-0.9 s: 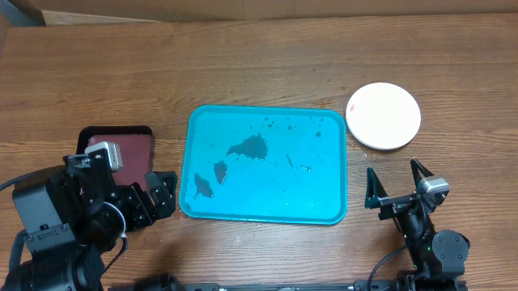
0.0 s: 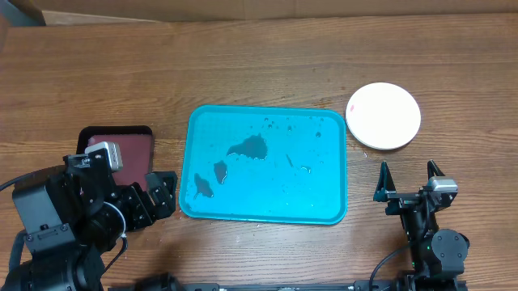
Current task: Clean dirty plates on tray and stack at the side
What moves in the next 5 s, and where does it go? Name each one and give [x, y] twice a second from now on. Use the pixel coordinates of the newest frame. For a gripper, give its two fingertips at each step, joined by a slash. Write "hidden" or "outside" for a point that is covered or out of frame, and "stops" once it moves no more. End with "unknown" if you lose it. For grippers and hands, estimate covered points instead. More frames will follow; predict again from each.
robot's left gripper: [130, 188]/[173, 175] [130, 189]/[173, 176] [153, 167]/[198, 176] [168, 159]/[210, 175] [147, 166]/[190, 168] [136, 173]/[179, 169] stops

